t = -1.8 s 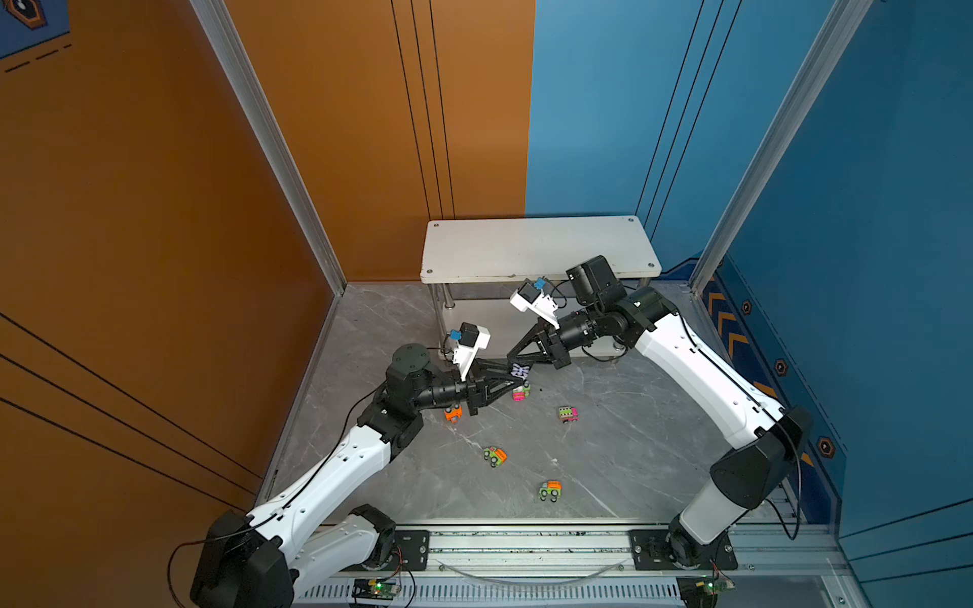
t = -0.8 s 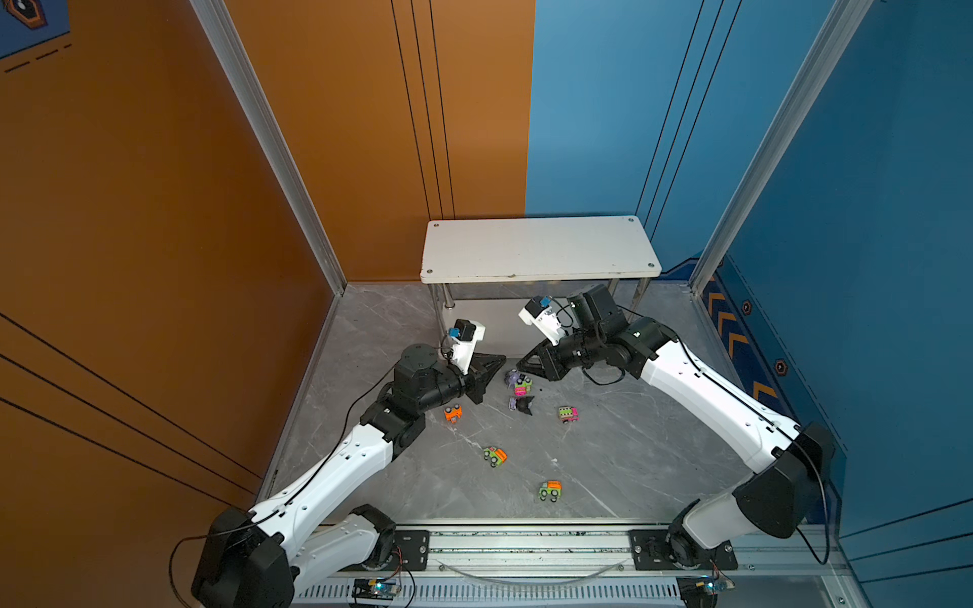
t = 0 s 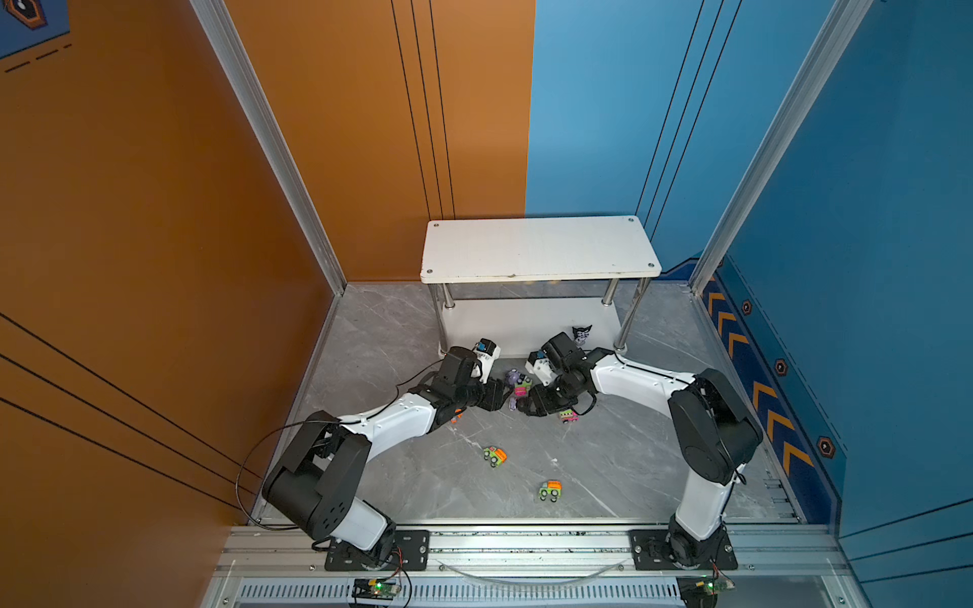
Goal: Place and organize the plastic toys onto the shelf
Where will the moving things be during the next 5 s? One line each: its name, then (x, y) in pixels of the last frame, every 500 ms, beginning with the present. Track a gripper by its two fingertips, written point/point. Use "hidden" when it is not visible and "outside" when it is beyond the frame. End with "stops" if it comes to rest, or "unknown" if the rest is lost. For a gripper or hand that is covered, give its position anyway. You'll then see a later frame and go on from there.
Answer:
black-eared toy figure: (523, 406) hidden hidden hidden hidden hidden hidden hidden hidden (547, 435) (547, 435)
robot's left gripper: (497, 384)/(514, 390) (495, 384)/(511, 389) (492, 383)/(508, 389) (490, 381)/(509, 387) (484, 383)/(504, 388) (475, 381)/(495, 386) (452, 375)/(474, 378) stops
robot's right gripper: (527, 413)/(541, 409) (511, 408)/(529, 396) (510, 418)/(525, 406) (514, 404)/(521, 399) (521, 404)/(529, 398) (546, 423)/(552, 413) (554, 441)/(558, 430) (555, 448)/(560, 432) (546, 440)/(555, 419) (557, 436)/(581, 424) (528, 438)/(553, 430)

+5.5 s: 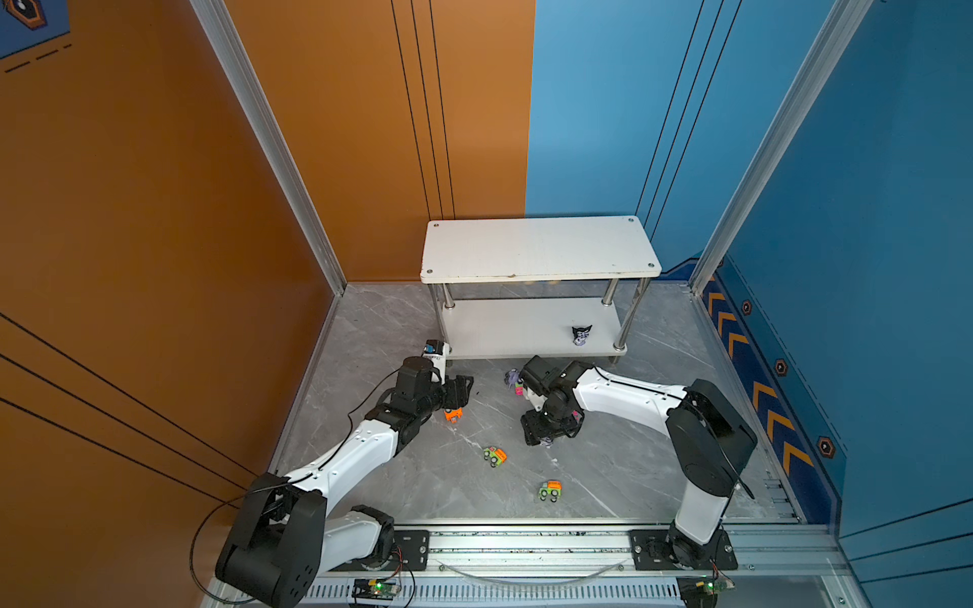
robot's right gripper: (528, 443)/(552, 435) (532, 442)/(551, 437) (538, 438)/(552, 434) (529, 413)/(541, 404) (541, 358)/(553, 350) (541, 352)/(553, 344) (540, 348)/(551, 340) (535, 346)/(546, 339) (530, 344)/(541, 337) stops

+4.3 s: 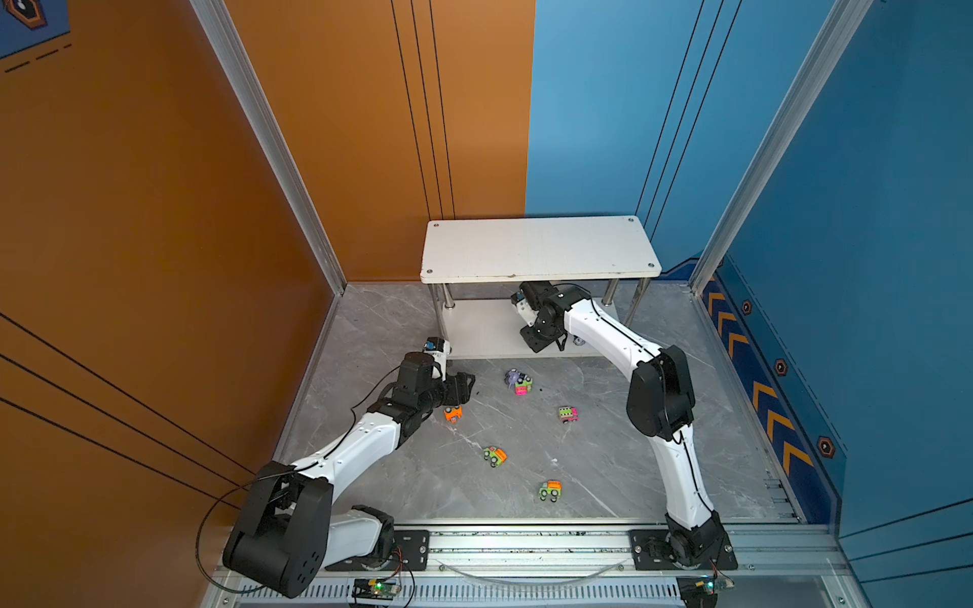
robot's right gripper: (530, 345)/(541, 338) (528, 349)/(541, 340) (525, 348)/(542, 337) (528, 344)/(546, 333) (526, 349)/(545, 337) (530, 350)/(546, 340) (537, 372)/(537, 372) (547, 371)/(547, 371) (553, 360)/(554, 360) (546, 349)/(547, 349) (548, 339)/(548, 339)

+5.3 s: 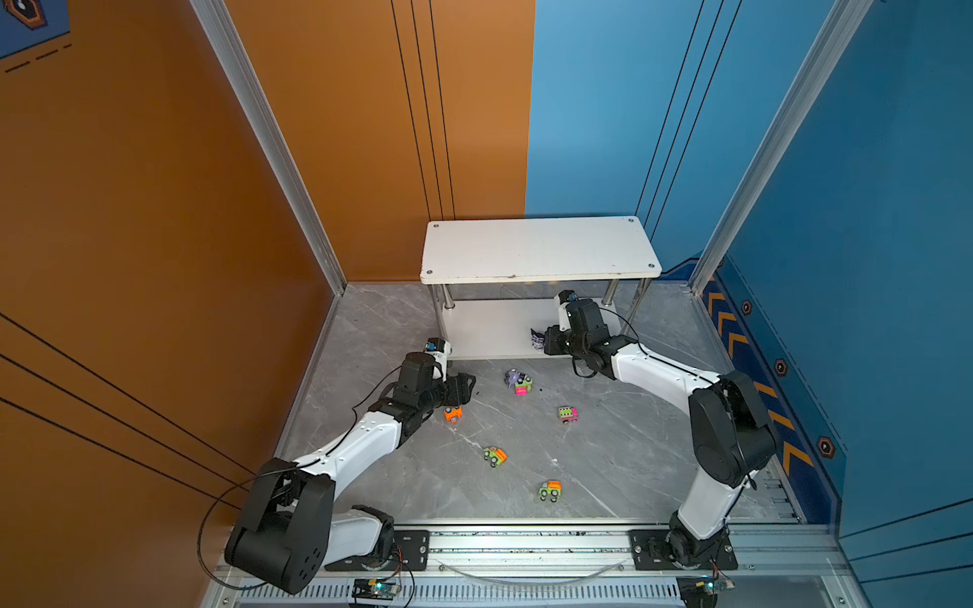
robot's left gripper: (451, 379)/(475, 379) (451, 379)/(475, 380) (451, 380)/(475, 380) (452, 380)/(475, 380) (452, 380)/(475, 380) (451, 380)/(475, 380) (452, 380)/(475, 380) (452, 378)/(476, 378) (462, 381)/(486, 383) (495, 380)/(520, 386) (500, 372)/(515, 376)
robot's right gripper: (546, 334)/(546, 334) (545, 334)/(545, 334) (549, 335)/(549, 335) (550, 341)/(550, 341) (547, 341)/(547, 341) (547, 338)/(548, 338) (547, 335)/(547, 335) (549, 339)/(549, 339) (557, 359)/(558, 359) (553, 373)/(559, 372) (565, 373)/(570, 372)

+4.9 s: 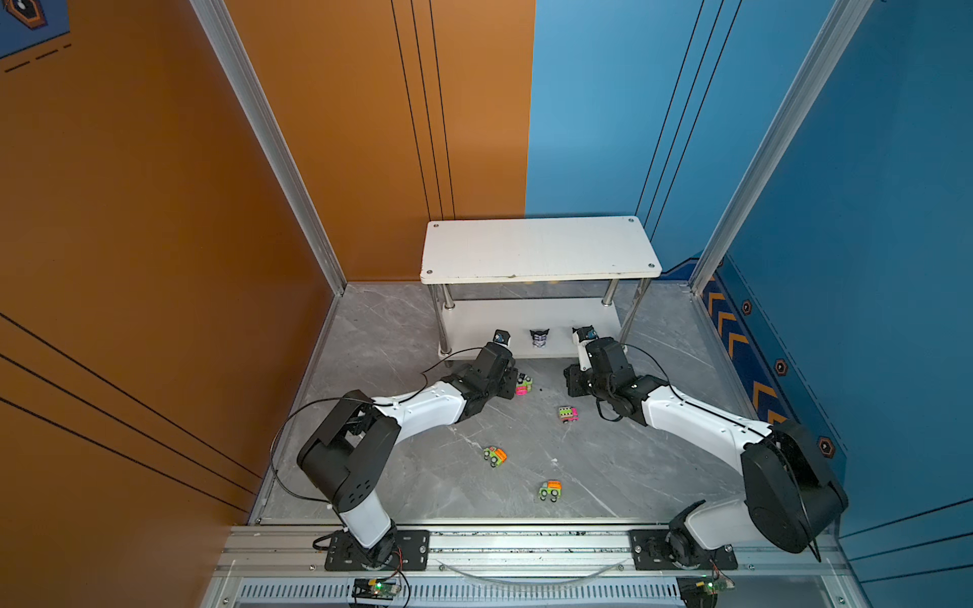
robot's left gripper: (500, 370)/(516, 374) (504, 378)/(515, 381) (513, 371)/(518, 373) (510, 371)/(520, 374) (509, 378)/(515, 379) (514, 377)/(515, 377) (518, 376)/(518, 376) (519, 400)/(520, 401) (522, 433)/(523, 433) (517, 432)/(520, 437) (468, 378)/(480, 385)
robot's right gripper: (564, 373)/(570, 372) (568, 370)/(573, 369) (572, 371)/(577, 370) (577, 366)/(582, 366) (577, 366)/(582, 366) (577, 366)/(582, 366) (572, 370)/(576, 369) (549, 377)/(557, 376) (550, 398)/(555, 398) (546, 416)/(548, 416) (515, 421)/(529, 412)

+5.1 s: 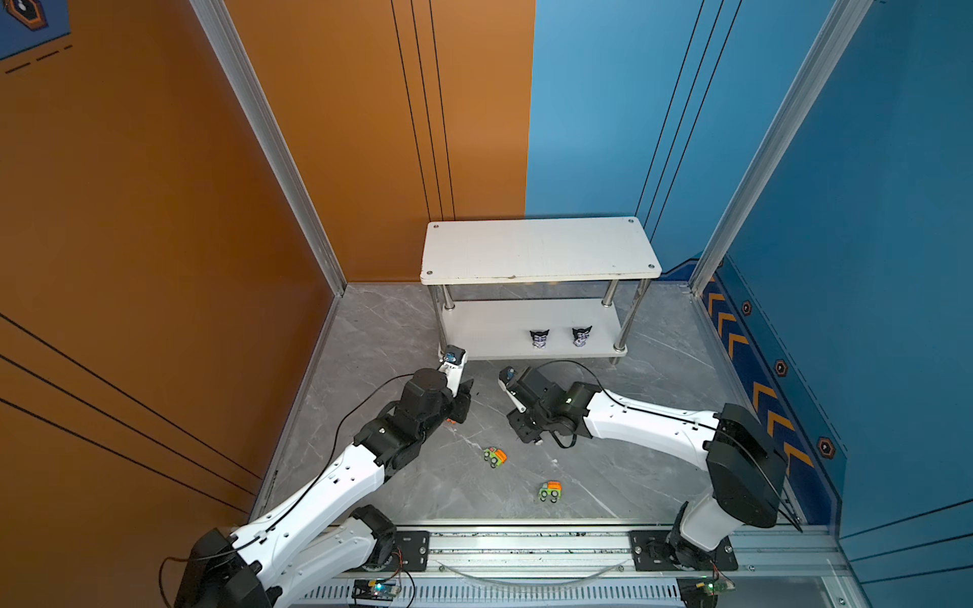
purple toy figure: hidden hidden hidden (523, 431) (515, 427) hidden hidden (532, 406) (531, 407) (519, 419) (508, 429)
robot's left gripper: (460, 375)/(473, 381) (456, 373)/(471, 378) (456, 371)/(470, 375) (457, 371)/(472, 375) (460, 370)/(474, 374) (467, 376)/(480, 380) (467, 377)/(481, 381) (497, 393)/(504, 396) (528, 409)/(528, 409) (517, 399)/(517, 399) (508, 398)/(509, 399)
robot's right gripper: (512, 423)/(526, 413) (521, 430)/(534, 420) (530, 421)/(536, 420) (521, 418)/(521, 418) (515, 406)/(515, 406) (534, 399)/(538, 399) (519, 399)/(536, 398) (547, 383)/(548, 383) (537, 390)/(537, 390) (531, 413)/(531, 413) (522, 423)/(522, 423)

